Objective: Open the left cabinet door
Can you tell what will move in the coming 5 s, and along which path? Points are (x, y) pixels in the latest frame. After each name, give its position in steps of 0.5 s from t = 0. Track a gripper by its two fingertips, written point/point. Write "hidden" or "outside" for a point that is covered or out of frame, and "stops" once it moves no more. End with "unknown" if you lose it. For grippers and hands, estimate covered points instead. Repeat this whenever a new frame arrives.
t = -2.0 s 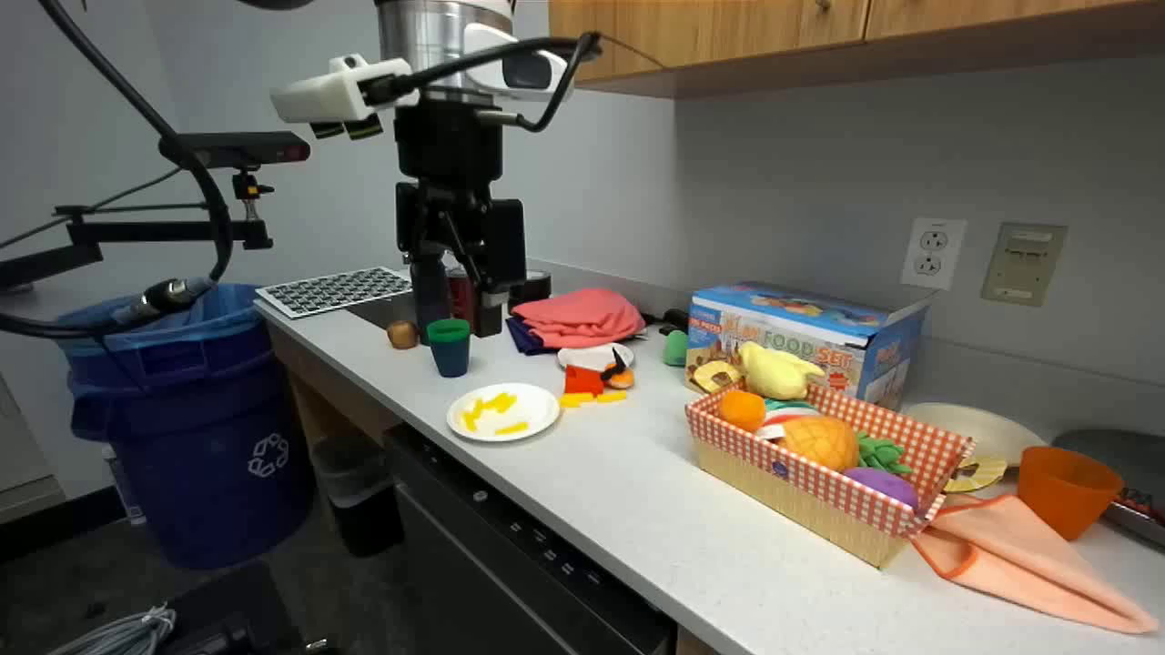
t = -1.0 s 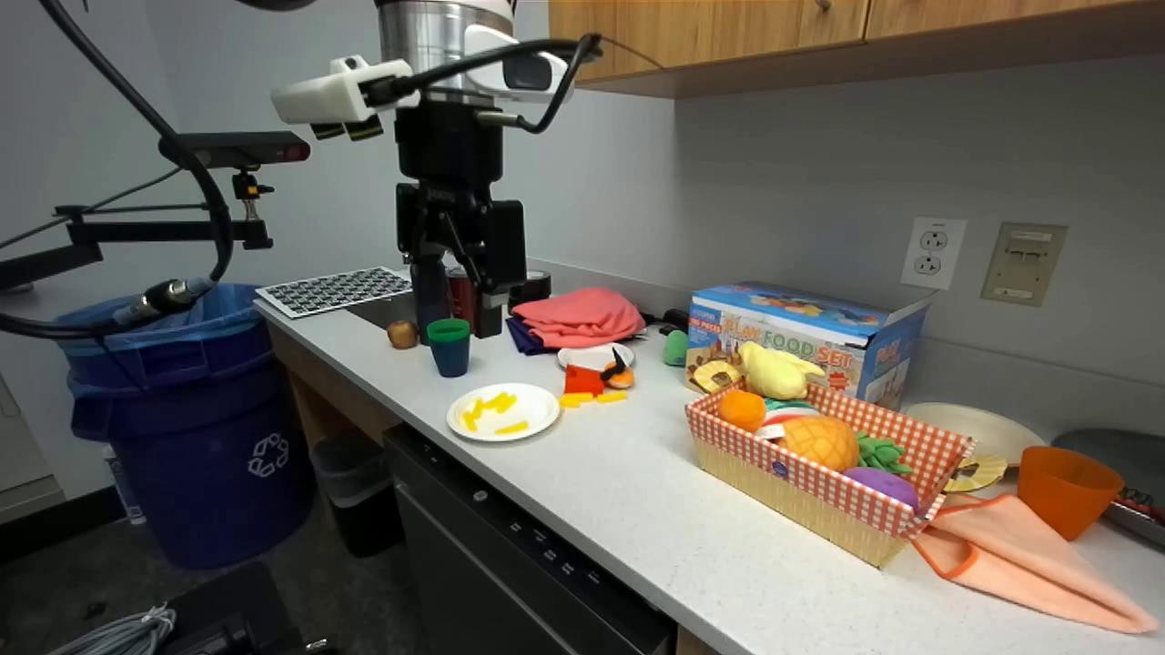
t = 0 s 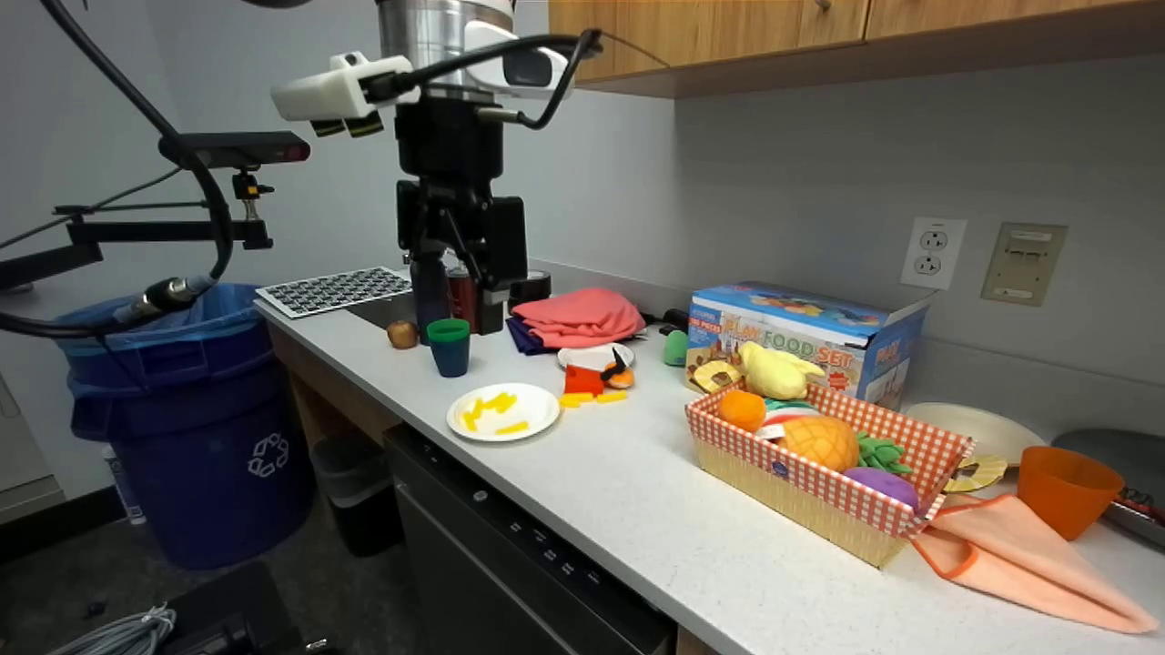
black robot gripper: (433, 302)/(490, 331) (444, 215)/(509, 228) (504, 109)/(579, 91) (511, 100)/(583, 84) (546, 0)/(592, 35) outside outside outside outside outside outside

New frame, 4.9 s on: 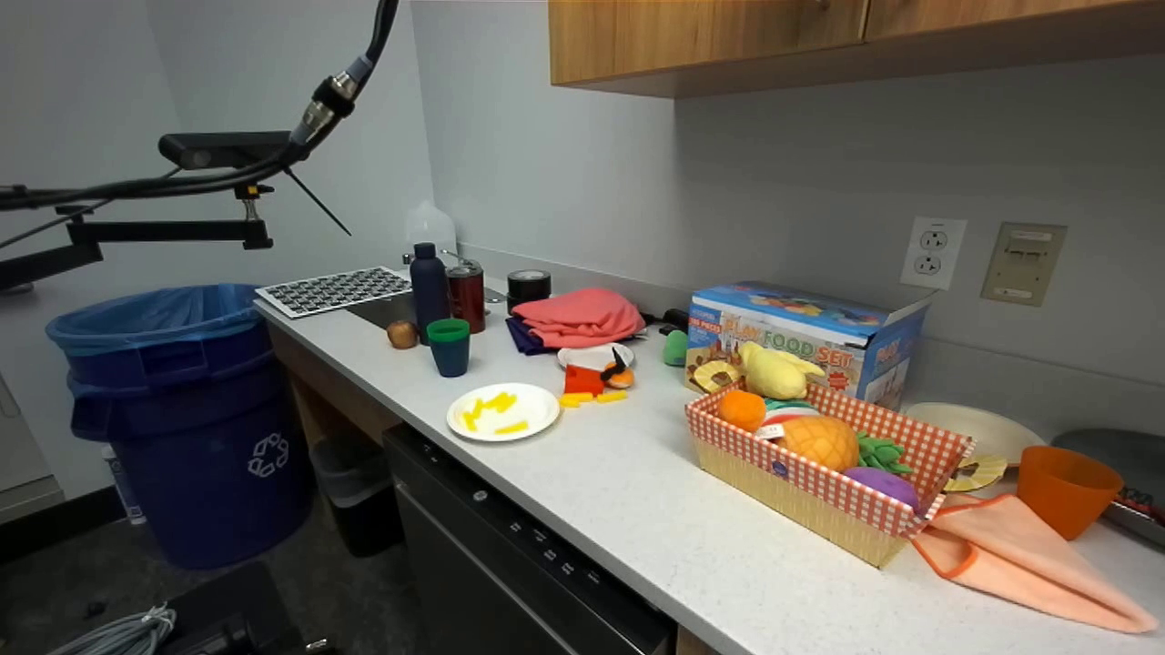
wooden cabinet door: (695, 29) (695, 29) (693, 29) (688, 29) (676, 28) (669, 27) (672, 28) (682, 28) (691, 29) stops

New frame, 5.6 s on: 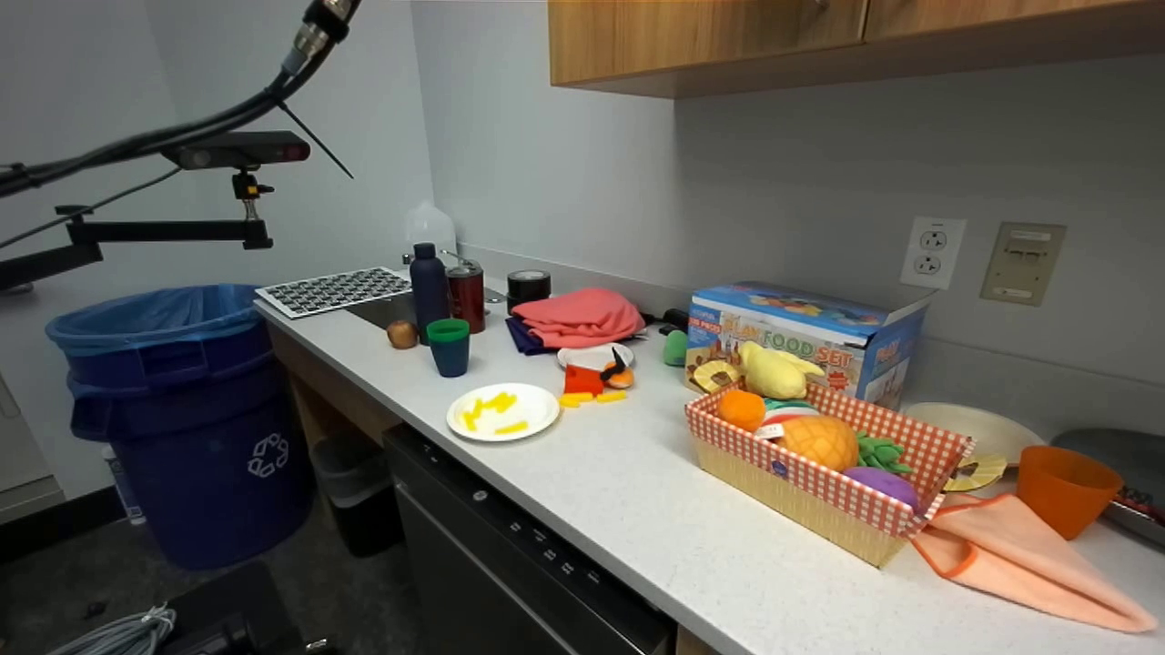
wooden cabinet door: (695, 29) (684, 29) (659, 27) (630, 25) (626, 25) (632, 25) (643, 25) (629, 25) (596, 25) (557, 25) (523, 26)

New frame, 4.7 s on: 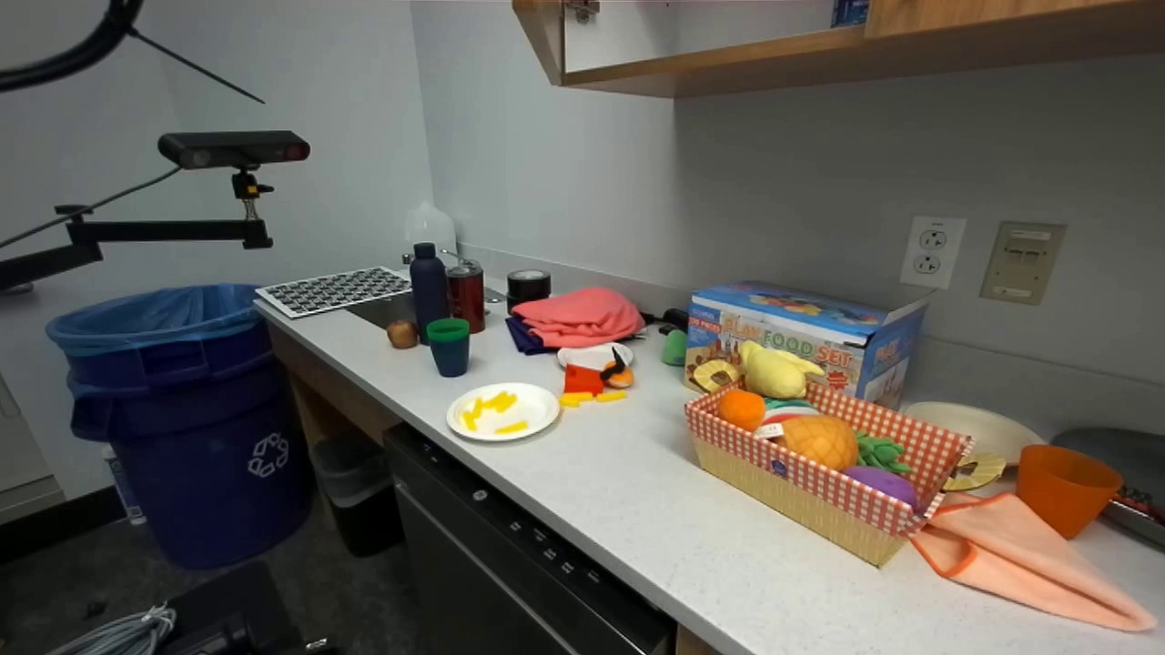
wooden cabinet door: (542, 25) (506, 26) (470, 27) (440, 28) (423, 29) (417, 29) stops

